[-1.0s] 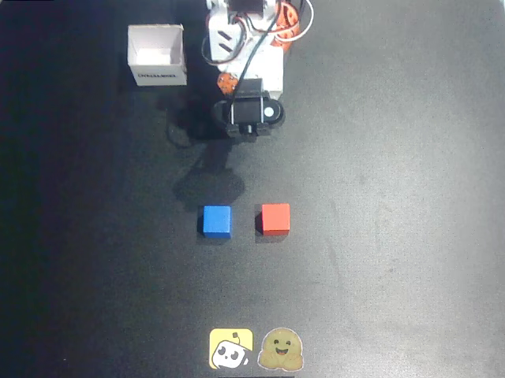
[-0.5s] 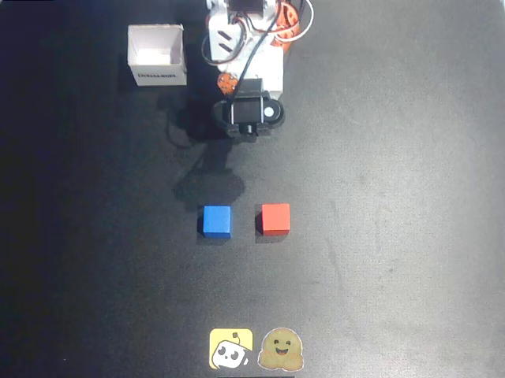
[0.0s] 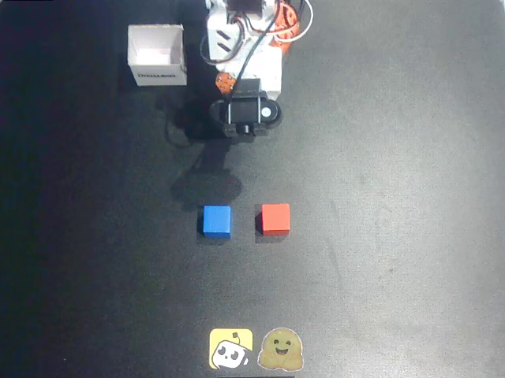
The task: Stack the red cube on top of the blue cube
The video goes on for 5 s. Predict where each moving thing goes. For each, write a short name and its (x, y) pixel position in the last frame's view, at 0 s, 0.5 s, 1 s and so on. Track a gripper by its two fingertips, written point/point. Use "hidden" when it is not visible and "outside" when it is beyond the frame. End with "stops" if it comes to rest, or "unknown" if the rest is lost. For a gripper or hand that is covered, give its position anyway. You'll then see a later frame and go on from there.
red cube: (275, 219) (275, 219) (275, 219) (275, 219) (275, 219) (277, 219) (263, 213) (235, 204) (221, 208) (218, 216) (216, 218)
robot gripper: (246, 128)/(254, 128) (249, 125)/(257, 126) (252, 161)/(271, 161) (253, 206)/(287, 205) (251, 219)/(294, 217) (264, 222)/(291, 220) (250, 215)/(278, 215) (221, 204)/(249, 208) (207, 208)/(236, 212) (204, 215)/(233, 220) (202, 217)/(230, 223)

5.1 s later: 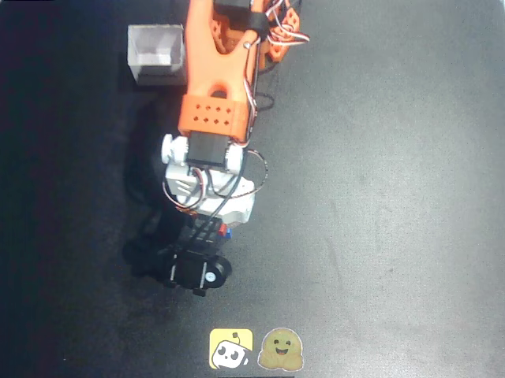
robot gripper: (202, 217)/(230, 224) (199, 214)/(227, 221) (197, 215)/(226, 219) (198, 216)/(228, 218) (201, 217)/(230, 217) (201, 220)/(235, 219) (203, 224)/(248, 221) (234, 176)/(260, 175) (251, 151)/(259, 152) (249, 137)/(257, 139) (245, 128)/(253, 129)

